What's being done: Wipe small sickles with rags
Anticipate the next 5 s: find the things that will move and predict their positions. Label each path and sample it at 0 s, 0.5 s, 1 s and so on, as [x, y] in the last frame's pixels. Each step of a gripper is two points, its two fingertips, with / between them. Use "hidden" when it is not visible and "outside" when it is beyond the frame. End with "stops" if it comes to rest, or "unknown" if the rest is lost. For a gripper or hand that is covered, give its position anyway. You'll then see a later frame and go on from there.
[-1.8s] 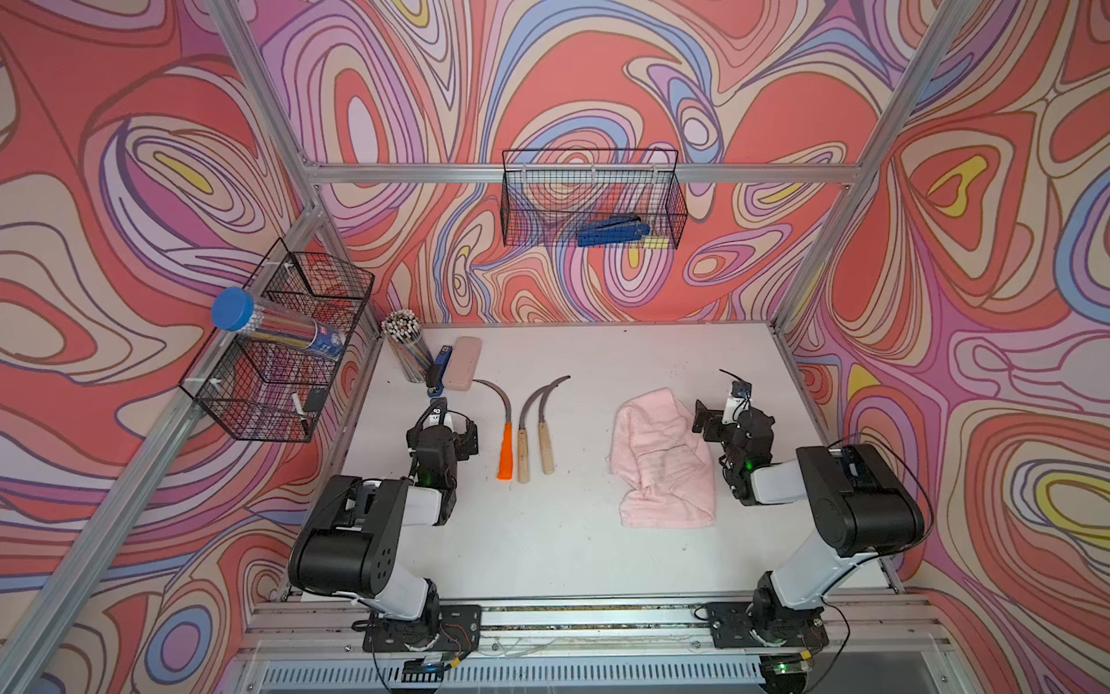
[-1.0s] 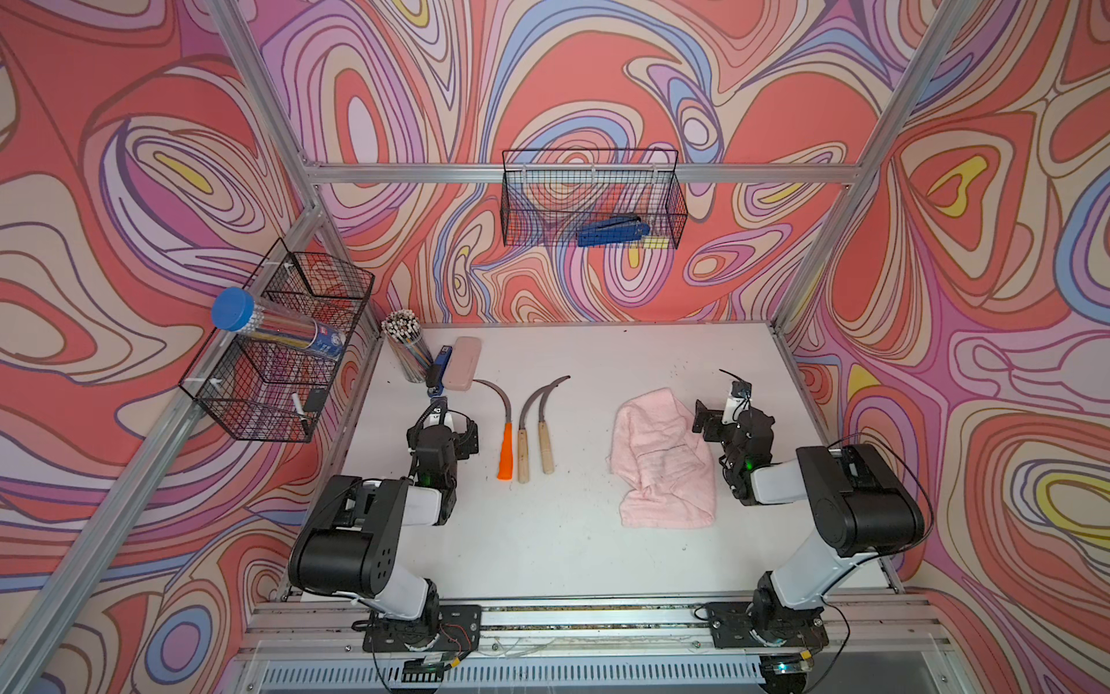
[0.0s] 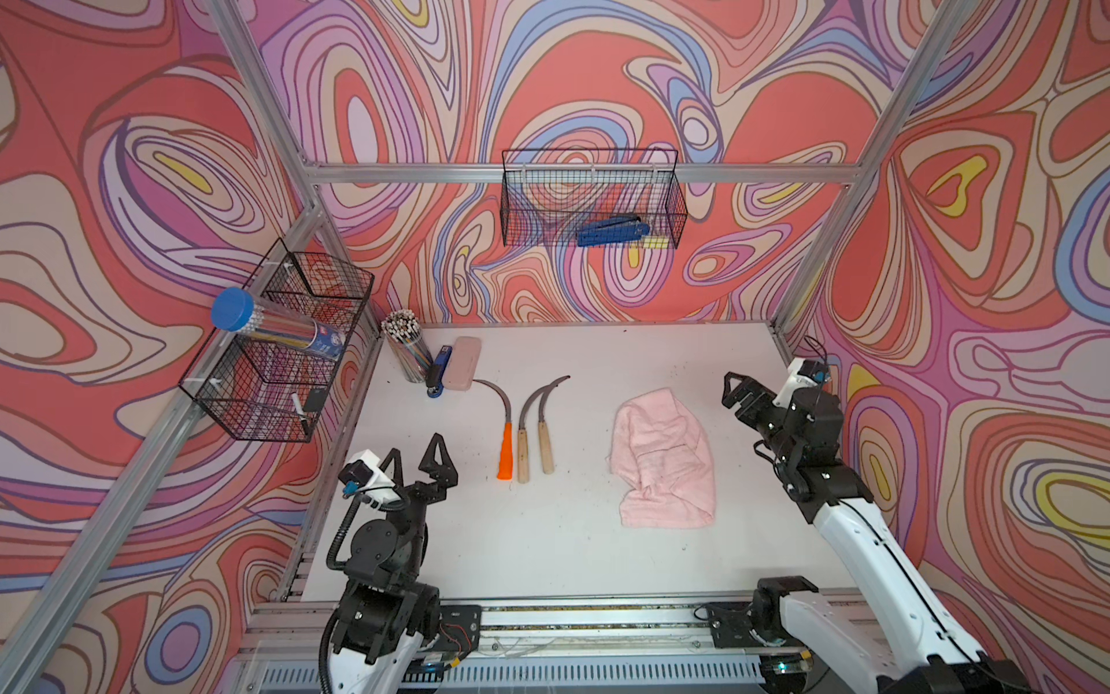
pink rag: [663, 460] [663, 460] [663, 460] [661, 456] [655, 449] [655, 455] [654, 461] [655, 464] [655, 466] [648, 470] [643, 472]
robot's left gripper: [398, 448]/[439, 434] [437, 471]/[478, 452] [452, 472]/[492, 455] [457, 472]/[495, 456] [463, 475]/[499, 460] [472, 482]/[508, 469] stops
robot's right gripper: [728, 375]/[762, 396] [675, 421]/[711, 434] [637, 453]/[681, 456] [629, 465]/[670, 468] [642, 452]/[652, 453] [648, 460]/[651, 461] [657, 451]/[660, 452] [636, 444]/[677, 450] [643, 438]/[681, 448] [610, 445]/[649, 448] [610, 437]/[628, 438]

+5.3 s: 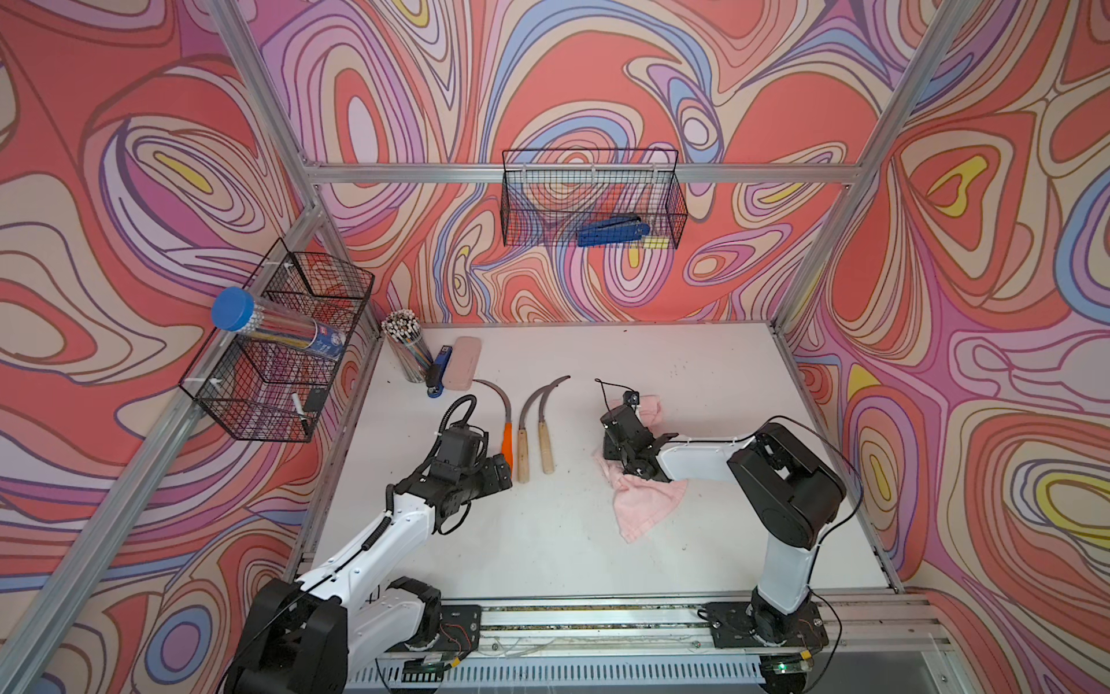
pink rag: [642, 470] [650, 474] [657, 486] [657, 488] [657, 488] [657, 488] [658, 491] [659, 491] [655, 494] [643, 502] [634, 507]
orange-handled sickle: [501, 434] [501, 434] [501, 434] [501, 434] [501, 434] [501, 436] [501, 435] [499, 422] [522, 413] [580, 418] [611, 424]
robot's left gripper: [473, 481]/[509, 469] [476, 484]/[509, 474] [488, 467]/[516, 461] [493, 465]/[514, 461] [502, 467]/[522, 465] [503, 469]/[519, 468] [503, 472]/[516, 471] [496, 459]/[509, 458] [526, 465]/[539, 467] [584, 463]/[597, 468] [576, 475]/[588, 482]
robot's right gripper: [616, 439]/[621, 439] [637, 435]/[643, 435] [645, 447]/[650, 448] [645, 450]/[650, 450] [645, 451]/[650, 451] [645, 453]/[650, 453] [646, 456]/[652, 456] [646, 455]/[651, 455] [649, 447]/[654, 448] [619, 460]/[624, 459] [595, 465]/[599, 463]

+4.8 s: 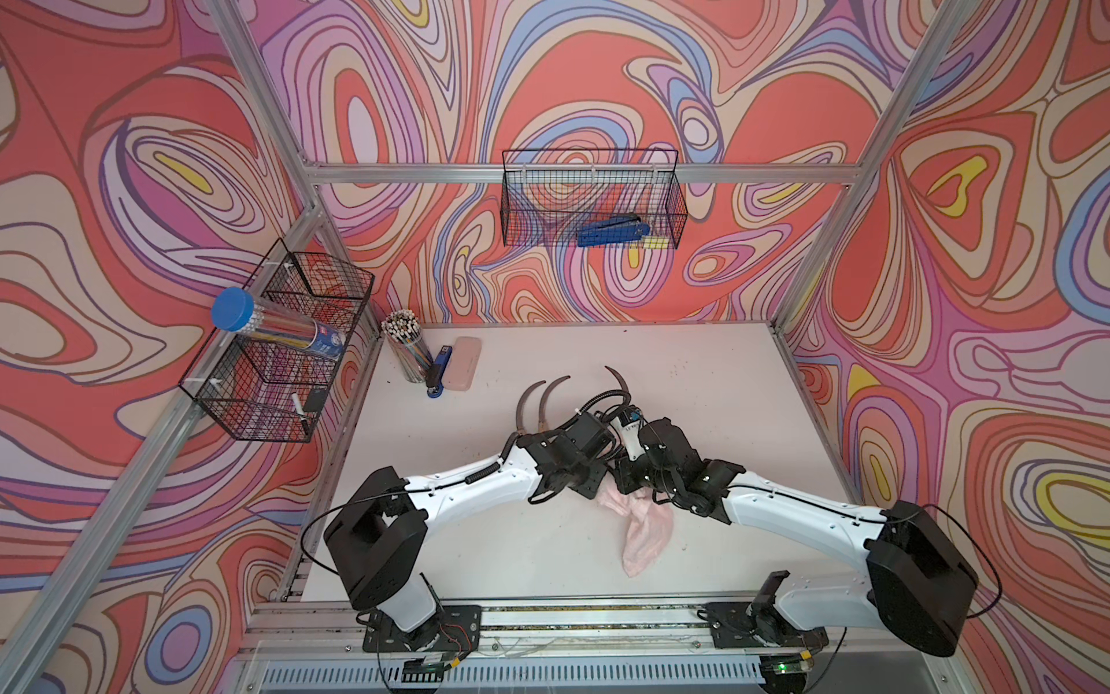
pink rag: [636, 507] [630, 507] [626, 507] [626, 506] [625, 505] [626, 501] [627, 494] stops
orange-handled sickle: [614, 422] [607, 429] [605, 434] [605, 438] [604, 442] [604, 446] [609, 443] [604, 445] [598, 441] [606, 444] [611, 448]
robot's left gripper: [585, 469]/[597, 476] [573, 477]/[585, 484] [573, 479]/[585, 486] [572, 485]/[584, 492] [577, 480]/[589, 487] [574, 486]/[586, 492] [582, 484]/[593, 490] [574, 489]/[586, 495] [572, 488]/[583, 493] [581, 489]/[593, 494] [583, 496]/[595, 503]
robot's right gripper: [603, 462]/[608, 460] [588, 465]/[592, 463] [585, 457]/[590, 455] [602, 434]/[606, 433] [592, 452]/[596, 451] [591, 453]/[595, 452] [604, 445]/[608, 444] [591, 462]/[596, 461] [589, 455]/[593, 454] [603, 434]/[608, 434] [602, 452]/[607, 451]

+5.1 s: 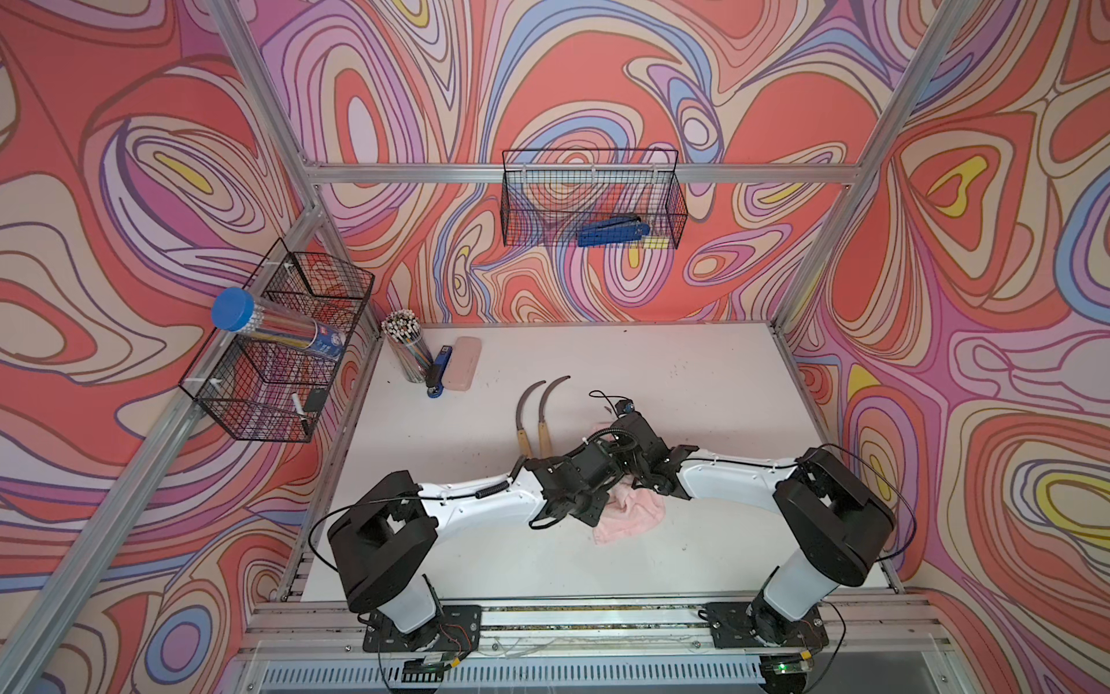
pink rag: [631, 494] [636, 474] [648, 426] [634, 416] [638, 427] [645, 454] [640, 470] [629, 438] [618, 428] [625, 439] [631, 451]
robot's right gripper: [605, 452]/[610, 451] [619, 428]/[623, 428] [630, 372]/[634, 372] [605, 389]/[609, 388] [612, 400]/[617, 399] [614, 428]/[618, 428] [606, 443]/[611, 442] [593, 393]/[597, 392] [589, 406]/[594, 405] [606, 423]/[611, 422] [602, 441]/[606, 441]

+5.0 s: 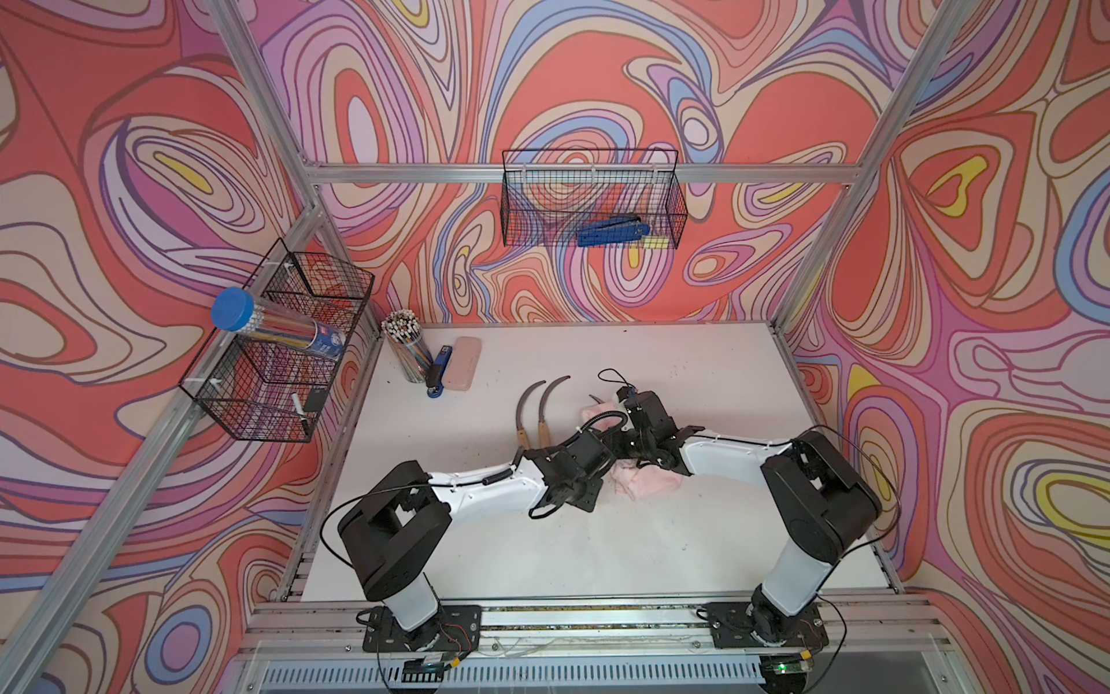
pink rag: [631, 451] [628, 442] [631, 429] [634, 430] [637, 431] [640, 432] [649, 430] stops
orange-handled sickle: [604, 439] [600, 432] [605, 437] [610, 432] [615, 427] [619, 422] [619, 422] [618, 421] [617, 419] [617, 419] [617, 429]
robot's left gripper: [579, 486]/[591, 491] [580, 478]/[592, 483] [588, 485]/[589, 485] [579, 458]/[601, 471] [581, 454]/[602, 469] [587, 452]/[603, 463] [593, 457]/[608, 465] [597, 460]/[606, 465] [589, 465]/[606, 474] [592, 466]/[603, 473] [587, 478]/[598, 486]
robot's right gripper: [602, 441]/[606, 441] [593, 415]/[597, 416] [600, 400]/[603, 401] [607, 399]/[611, 399] [608, 395]/[613, 395] [612, 394]/[616, 394] [627, 395]/[631, 396] [626, 397]/[630, 398] [633, 387]/[637, 388] [637, 388]/[641, 389] [625, 398]/[629, 398]

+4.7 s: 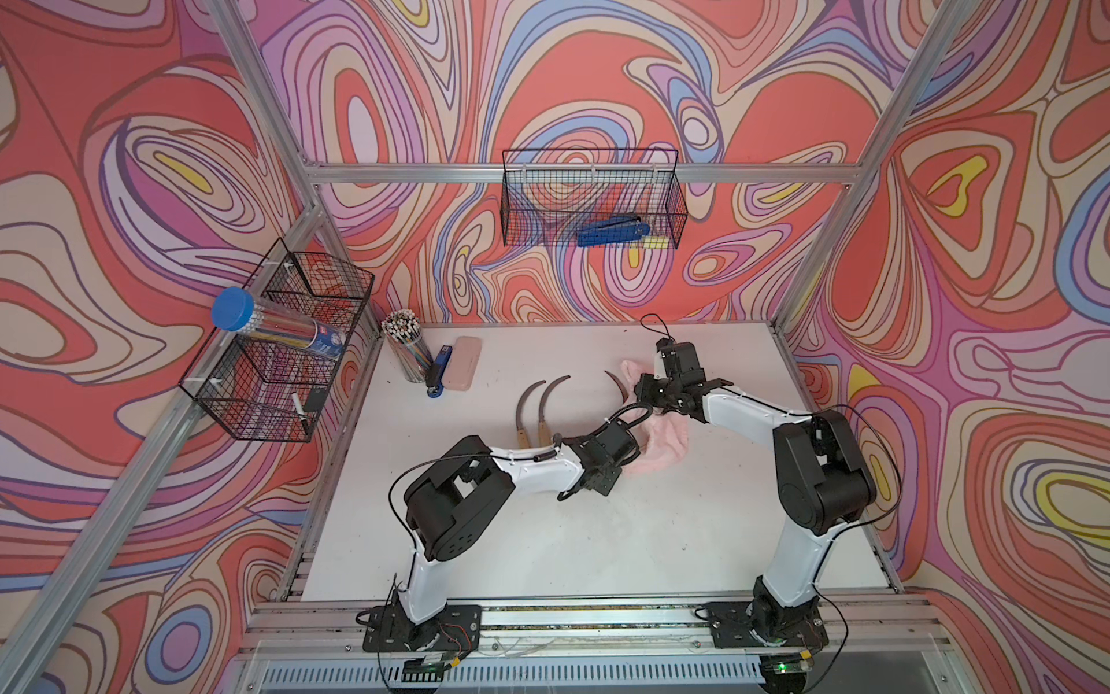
pink rag: [654, 429] [645, 427] [644, 428] [643, 436] [641, 443] [637, 431] [626, 421] [624, 417] [626, 423] [633, 434] [637, 437]
orange-handled sickle: [617, 418] [616, 437] [612, 442] [607, 441] [605, 438] [604, 436] [601, 435] [601, 435] [611, 441] stops
robot's left gripper: [592, 466]/[603, 473] [587, 491]/[599, 498] [586, 496]/[598, 503] [582, 491]/[593, 498] [578, 492]/[590, 499] [580, 486]/[592, 492] [579, 486]/[591, 492] [580, 486]/[593, 492] [588, 494]/[599, 501] stops
robot's right gripper: [636, 389]/[640, 390] [618, 402]/[622, 402] [610, 393]/[614, 394] [622, 421]/[626, 421] [612, 430]/[616, 430] [601, 398]/[605, 398] [591, 396]/[595, 395] [591, 391]/[595, 390] [605, 397]/[609, 397] [614, 428]/[618, 428] [603, 406]/[607, 406]

